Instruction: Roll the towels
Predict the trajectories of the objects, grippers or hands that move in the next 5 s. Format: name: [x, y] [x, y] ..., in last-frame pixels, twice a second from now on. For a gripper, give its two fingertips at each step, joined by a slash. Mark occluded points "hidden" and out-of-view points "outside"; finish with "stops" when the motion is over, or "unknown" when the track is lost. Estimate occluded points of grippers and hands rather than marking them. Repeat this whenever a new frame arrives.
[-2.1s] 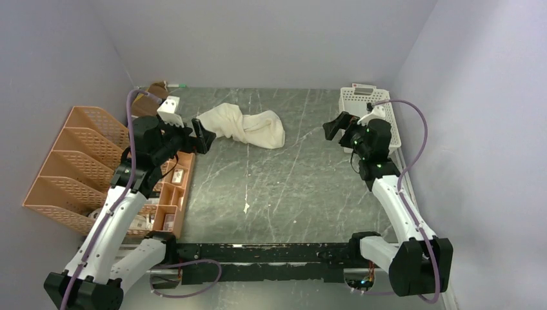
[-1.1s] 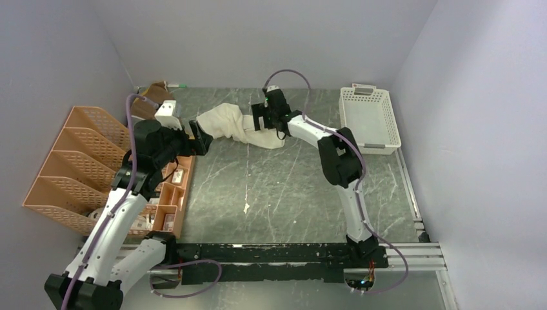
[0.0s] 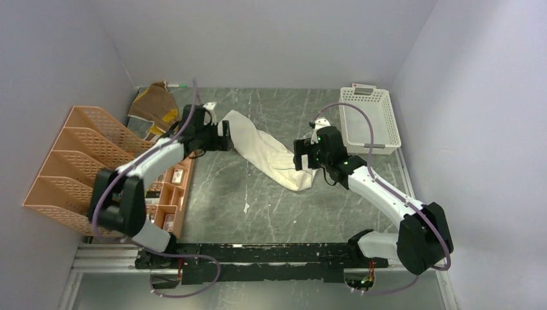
robot's left gripper: [212, 144]/[233, 144] [219, 109]/[235, 111] [229, 115]/[229, 115] [229, 118]/[229, 118] [227, 122]/[228, 122] [225, 122]/[226, 122] [225, 121]/[226, 122] [219, 122]/[220, 122] [186, 93]/[187, 93] [167, 88]/[168, 88] [191, 123]/[191, 123]
robot's right gripper: [294, 160]/[317, 155] [297, 151]/[320, 147] [298, 155]/[321, 151] [283, 155]/[303, 151] [270, 159]/[287, 150] [265, 161]/[280, 148] [266, 159]/[271, 154] [280, 147]/[280, 147] [333, 106]/[333, 106] [370, 95]/[370, 95] [341, 106]/[341, 106]

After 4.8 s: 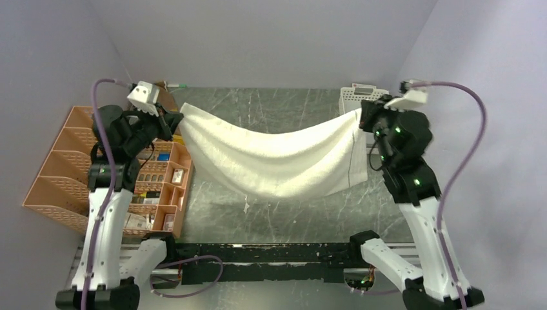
cream towel: [272, 158] [264, 159] [262, 155] [262, 155] [262, 155] [262, 155] [262, 155] [262, 155] [264, 153] [268, 143] [270, 128]
robot's left gripper: [182, 114]/[182, 114] [201, 123]/[202, 123] [189, 86]/[201, 86] [206, 113]/[213, 113] [217, 116]/[221, 116] [213, 115]/[213, 115] [210, 114]/[210, 114] [209, 115]/[209, 115] [206, 112]/[206, 112] [202, 103]/[202, 103] [199, 90]/[199, 90]
robot's right gripper: [363, 100]/[363, 100] [322, 110]/[322, 110] [316, 88]/[331, 91] [313, 110]/[320, 110] [307, 119]/[315, 119] [306, 118]/[318, 117] [305, 115]/[312, 115] [304, 116]/[308, 115] [311, 116]/[311, 116] [331, 101]/[331, 101] [341, 95]/[341, 95]

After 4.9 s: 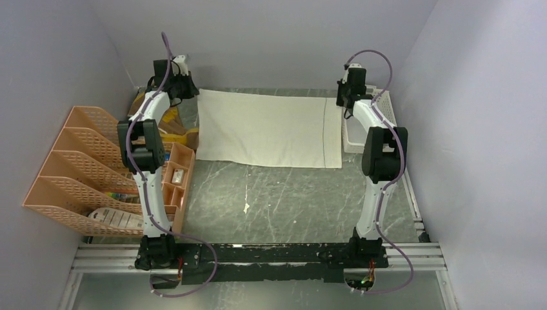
cream towel: [269, 129] [272, 119] [271, 115] [269, 119] [271, 122] [273, 117] [275, 108] [275, 112] [275, 117] [275, 121] [274, 124]
white perforated basket: [369, 119] [369, 119] [369, 119] [371, 118] [377, 119] stops
robot's left gripper: [198, 91]/[199, 91] [201, 87]/[201, 87] [199, 79]/[200, 79] [200, 83]/[200, 83] [209, 92]/[210, 92] [209, 84]/[209, 84] [208, 64]/[208, 64] [209, 79]/[209, 79] [207, 97]/[208, 97] [207, 115]/[207, 115] [203, 117]/[209, 118]
robot's right gripper: [341, 98]/[341, 98] [342, 78]/[342, 78] [339, 82]/[339, 82] [334, 102]/[334, 102] [344, 109]/[344, 109] [346, 93]/[346, 93] [350, 76]/[350, 76] [348, 82]/[348, 82] [347, 103]/[347, 103] [347, 121]/[347, 121] [341, 127]/[354, 130]

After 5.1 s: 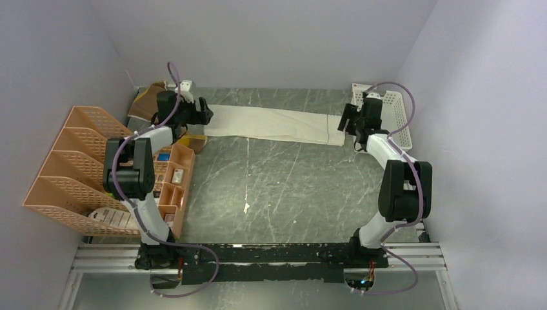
cream towel: [274, 124] [274, 124] [274, 124] [266, 123] [242, 118] [234, 116] [255, 121] [262, 122] [268, 122] stops
robot's left gripper: [195, 110]/[213, 113] [201, 106]/[215, 107] [210, 119]/[220, 119] [211, 121]/[211, 121] [183, 102]/[184, 102] [181, 89]/[181, 89] [240, 94]/[241, 95] [280, 108]/[281, 108] [293, 121]/[294, 121] [293, 121]/[310, 126] [252, 95]/[268, 96]
robot's right gripper: [342, 123]/[357, 127] [333, 116]/[349, 119] [329, 118]/[345, 121] [328, 118]/[344, 121] [324, 119]/[339, 121] [314, 123]/[330, 124] [315, 127]/[331, 128] [320, 126]/[336, 130] [322, 124]/[339, 128] [322, 125]/[338, 129] [311, 131]/[327, 134]

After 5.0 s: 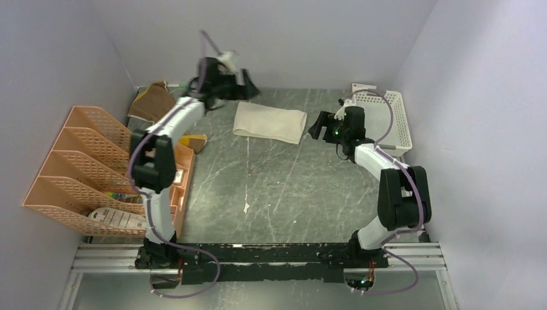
cream towel: [269, 122] [269, 122] [269, 122] [272, 136] [273, 151] [269, 164] [266, 164] [263, 165] stops
robot's left gripper: [245, 93]/[262, 93] [232, 123]/[247, 123] [232, 123]/[245, 123] [241, 137]/[242, 137] [257, 185]/[258, 185] [271, 194]/[271, 193] [271, 196]/[272, 196] [259, 202]/[276, 187] [222, 181]/[234, 163] [207, 170]/[221, 155] [212, 161]/[224, 150]
robot's right gripper: [309, 130]/[325, 133] [296, 128]/[311, 130] [291, 125]/[303, 127] [296, 130]/[296, 130] [286, 135]/[286, 135] [272, 138]/[272, 138] [269, 137]/[269, 137] [265, 133]/[277, 123] [305, 116]/[327, 111] [255, 196]/[269, 175] [258, 211]/[264, 194]

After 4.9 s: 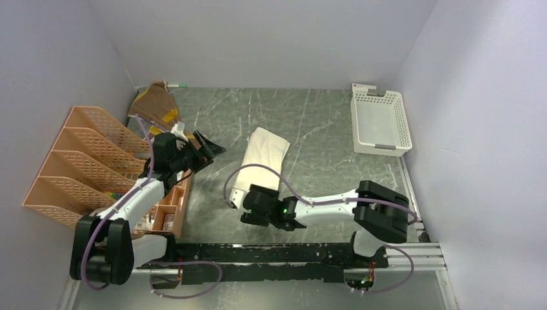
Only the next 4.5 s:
robot's left gripper: [212, 161]/[224, 149] [211, 167]/[223, 156] [213, 174]/[225, 165] [226, 174]/[237, 171] [235, 178]/[247, 177] [236, 181]/[249, 179] [241, 174]/[251, 172] [246, 176]/[247, 176] stops
robot's right gripper: [259, 212]/[264, 195] [254, 197]/[257, 189] [259, 191]/[259, 191] [257, 187]/[257, 187] [259, 185]/[259, 185] [260, 186]/[260, 186] [259, 186]/[260, 186] [262, 173]/[271, 168] [257, 186]/[267, 167] [257, 191]/[262, 175]

